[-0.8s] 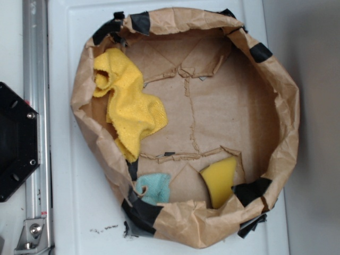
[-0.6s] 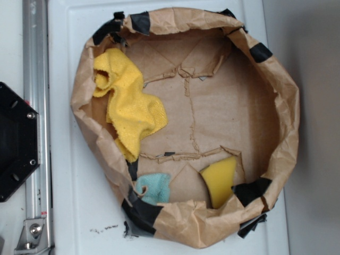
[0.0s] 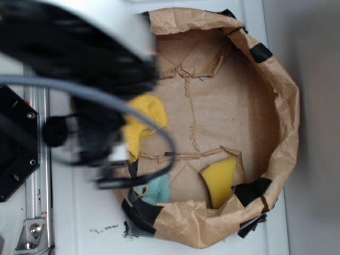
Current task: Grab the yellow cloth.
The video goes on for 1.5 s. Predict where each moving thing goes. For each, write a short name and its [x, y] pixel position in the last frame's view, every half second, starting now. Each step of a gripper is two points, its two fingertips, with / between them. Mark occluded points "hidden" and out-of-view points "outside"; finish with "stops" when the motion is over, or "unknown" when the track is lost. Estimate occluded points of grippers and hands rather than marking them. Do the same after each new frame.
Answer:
black robot gripper: [116, 127]/[113, 61] [185, 123]/[183, 65] [161, 132]/[160, 79] [138, 141]/[136, 93]

